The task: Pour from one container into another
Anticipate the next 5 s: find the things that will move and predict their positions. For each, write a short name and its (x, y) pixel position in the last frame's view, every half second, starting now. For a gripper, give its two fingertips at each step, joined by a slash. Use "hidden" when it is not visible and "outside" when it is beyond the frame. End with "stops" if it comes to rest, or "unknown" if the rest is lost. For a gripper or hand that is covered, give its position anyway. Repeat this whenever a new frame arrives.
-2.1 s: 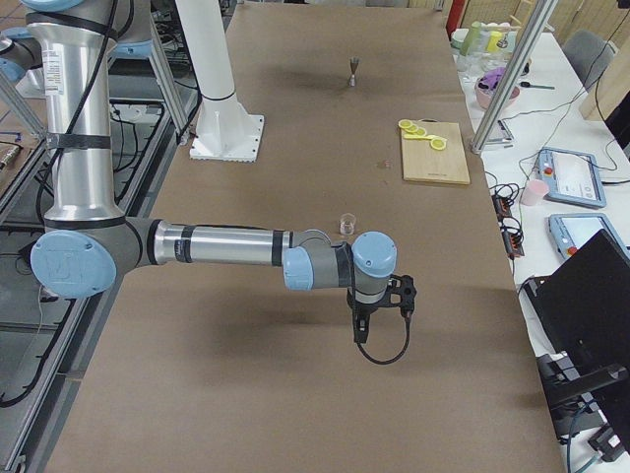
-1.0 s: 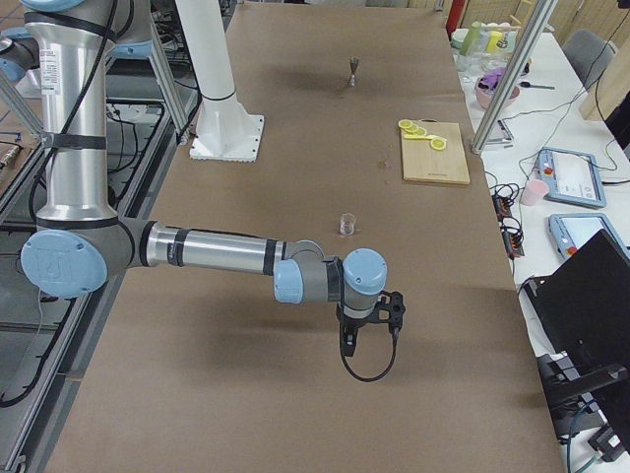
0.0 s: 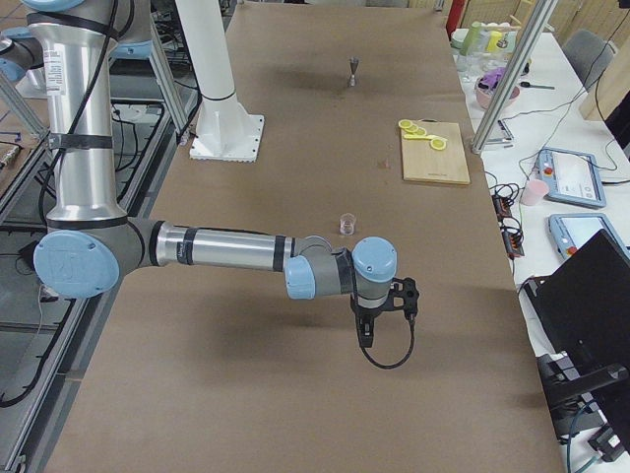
robot's left gripper: outside outside outside outside outside outside/(355, 1) (354, 4)/(355, 12) (352, 13)/(353, 21) (346, 25)/(348, 34) (341, 37)/(342, 47) (341, 53)/(342, 64)
robot's right gripper: (364, 306)/(364, 340) (361, 299)/(365, 333) (359, 296)/(369, 328) (356, 281)/(374, 308) (351, 259)/(374, 278) (345, 250)/(371, 261) (349, 245)/(376, 253) (353, 236)/(380, 244) (353, 233)/(380, 239) (352, 233)/(379, 240) (349, 226)/(376, 231)

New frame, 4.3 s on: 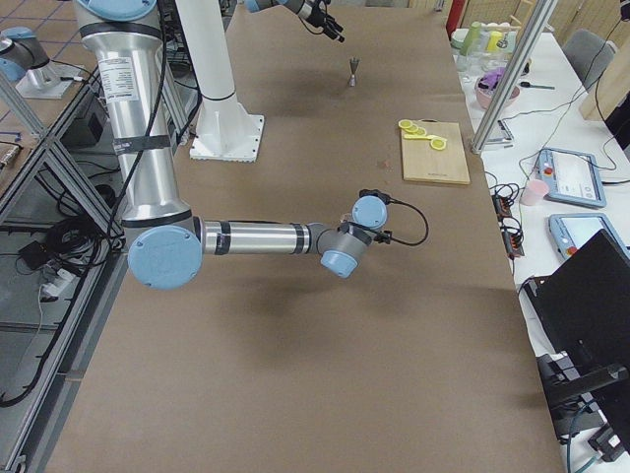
robot's left gripper: (342, 33)/(343, 42) (341, 48)/(341, 58) (341, 59)/(342, 69) (341, 64)/(342, 75) (341, 66)/(342, 77) (342, 68)/(342, 78) (344, 68)/(345, 79) (348, 72)/(349, 83) (350, 73)/(351, 83) (353, 72)/(354, 80) (355, 70)/(356, 78)
robot's right gripper: (352, 233)/(379, 240) (351, 229)/(378, 235) (346, 225)/(373, 228) (341, 226)/(368, 228) (336, 230)/(363, 233) (341, 229)/(367, 232) (341, 226)/(366, 229) (337, 222)/(363, 225) (336, 224)/(361, 226) (337, 224)/(360, 226) (341, 224)/(356, 226)

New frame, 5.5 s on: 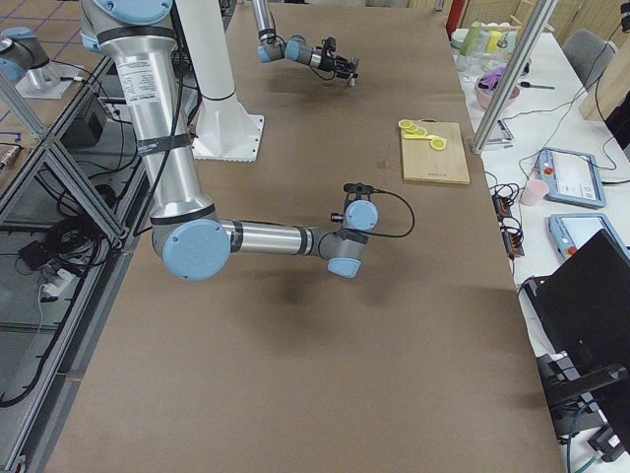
small clear glass cup: hidden hidden hidden hidden hidden hidden hidden (385, 150) (386, 128) (386, 116) (389, 109)
robot's left gripper: (356, 70)/(357, 77) (357, 70)/(358, 77) (358, 72)/(358, 78) (359, 71)/(359, 78) (358, 71)/(359, 77) (359, 73)/(360, 75) (362, 74)/(362, 76) (370, 76)/(370, 79) (382, 77)/(382, 81) (389, 83)/(388, 88) (393, 94)/(393, 99)
robot's right gripper: (344, 220)/(358, 221) (356, 208)/(370, 211) (374, 191)/(387, 196) (382, 182)/(395, 187) (386, 175)/(399, 180) (388, 165)/(401, 172) (391, 155)/(403, 162) (391, 145)/(404, 151) (384, 123)/(396, 130) (379, 110)/(392, 115) (382, 109)/(397, 110)

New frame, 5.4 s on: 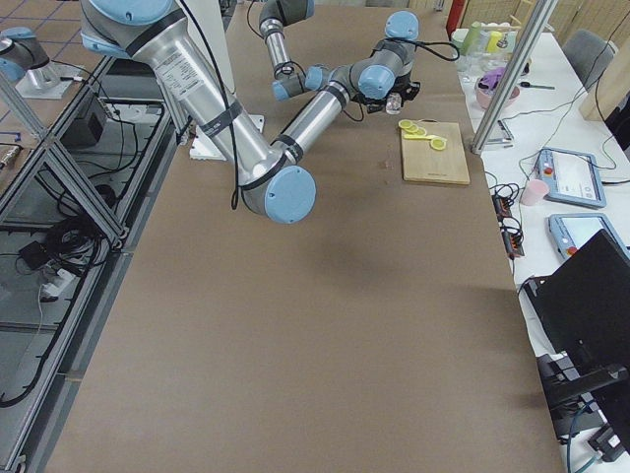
robot's left gripper: (395, 101)/(395, 106) (395, 106)/(395, 111) (393, 110)/(393, 115) (392, 112)/(391, 117) stops
robot's right gripper: (387, 104)/(401, 105) (384, 105)/(398, 107) (381, 106)/(396, 107) (381, 101)/(396, 102) (381, 101)/(395, 103) (380, 103)/(394, 106) (378, 104)/(392, 106) stops

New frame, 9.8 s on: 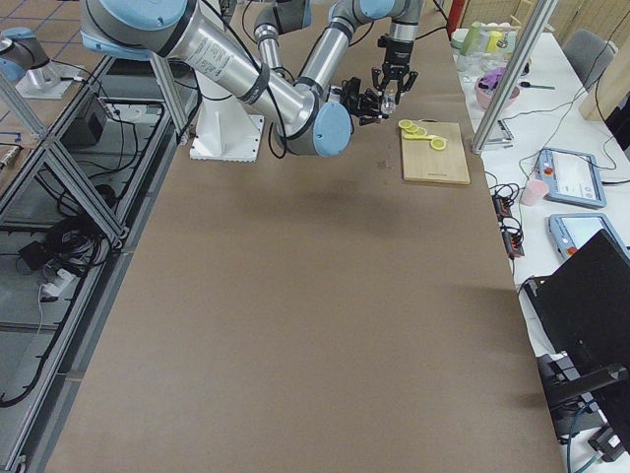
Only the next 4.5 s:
small clear glass cup: (388, 102) (383, 126) (379, 149) hidden hidden hidden hidden hidden hidden hidden
steel jigger: (381, 110) hidden hidden hidden hidden (377, 88) (372, 75) (370, 68) (369, 62) (367, 56)
robot's left gripper: (389, 112)/(388, 117) (389, 112)/(388, 117) (389, 110)/(389, 115) (389, 109)/(388, 114) (386, 101)/(385, 105) (384, 92)/(383, 95) (379, 78)/(377, 81) (378, 68)/(376, 70) (376, 59)/(375, 62) (374, 58)/(373, 61)
robot's right gripper: (381, 105)/(395, 105) (375, 121)/(389, 121) (370, 154)/(384, 154) (368, 184)/(382, 185) (376, 208)/(390, 209) (373, 215)/(388, 218) (369, 232)/(384, 236) (370, 243)/(385, 248) (381, 235)/(395, 240) (381, 229)/(396, 234)

